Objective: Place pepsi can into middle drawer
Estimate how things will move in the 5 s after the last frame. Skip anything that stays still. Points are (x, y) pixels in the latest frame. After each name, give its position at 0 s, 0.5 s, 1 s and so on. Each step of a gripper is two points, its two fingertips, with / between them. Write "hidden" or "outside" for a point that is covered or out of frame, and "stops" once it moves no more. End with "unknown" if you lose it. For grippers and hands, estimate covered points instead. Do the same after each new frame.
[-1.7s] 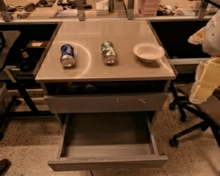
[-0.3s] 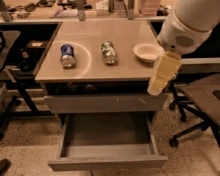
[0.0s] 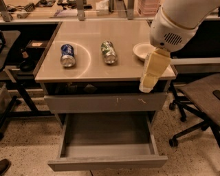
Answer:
robot gripper: (145, 90)/(151, 37) (136, 87)/(143, 35) (124, 81)/(130, 33) (115, 77)/(121, 31) (111, 73)/(117, 30) (106, 67)/(110, 27) (101, 61)/(104, 25) (96, 58)/(100, 24) (87, 53)/(91, 21) (78, 49)/(81, 20) (74, 53)/(76, 25)

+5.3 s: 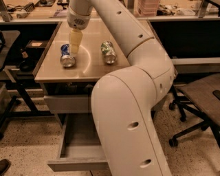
robot gripper: (73, 55)/(76, 29) (71, 56)/(73, 29) (66, 59)/(67, 33) (62, 63)/(63, 36) (62, 64)/(63, 37) (63, 64)/(64, 39) (65, 65)/(65, 40) (66, 65)/(67, 40) (67, 66)/(68, 40) (68, 67)/(68, 42) (69, 67)/(67, 43)

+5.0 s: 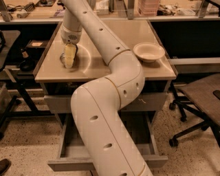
robot gripper: (69, 67)/(67, 43) (67, 65)/(65, 45) stops

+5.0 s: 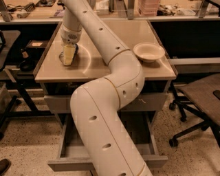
robot gripper: (67, 65)/(64, 46) (67, 65)/(64, 46) (67, 65)/(64, 46) (67, 65)/(64, 46) (67, 65)/(64, 46) (69, 67)/(67, 43) (69, 67)/(67, 42) (69, 60)/(67, 34) (72, 60)/(68, 34) (75, 59)/(69, 33) (74, 61)/(67, 35)

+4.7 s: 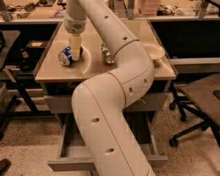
blue pepsi can: (70, 55) (70, 55) (69, 54) (69, 54) (69, 52) (68, 51) (68, 51) (68, 51) (69, 47) (72, 43) (72, 44)
robot gripper: (76, 59)/(69, 33) (73, 62)/(66, 36) (69, 64)/(63, 38) (67, 65)/(61, 41) (65, 63)/(60, 43) (63, 61)/(59, 46) (62, 61)/(59, 47) (62, 60)/(59, 47) (62, 56)/(60, 43) (63, 53)/(61, 40) (63, 54)/(62, 40)

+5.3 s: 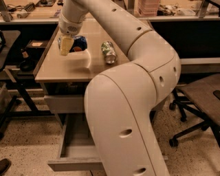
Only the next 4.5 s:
blue pepsi can: (73, 44) (73, 45) (74, 49) (75, 56) (79, 72) (83, 88) (85, 95) (88, 115) (89, 128) (90, 136)
robot gripper: (64, 55)/(62, 41) (62, 55)/(61, 41) (63, 60)/(61, 45) (63, 67)/(62, 52) (65, 83)/(65, 68) (68, 99)/(68, 84) (69, 105)/(69, 91) (72, 124)/(73, 111) (73, 134)/(75, 122) (74, 141)/(76, 130)

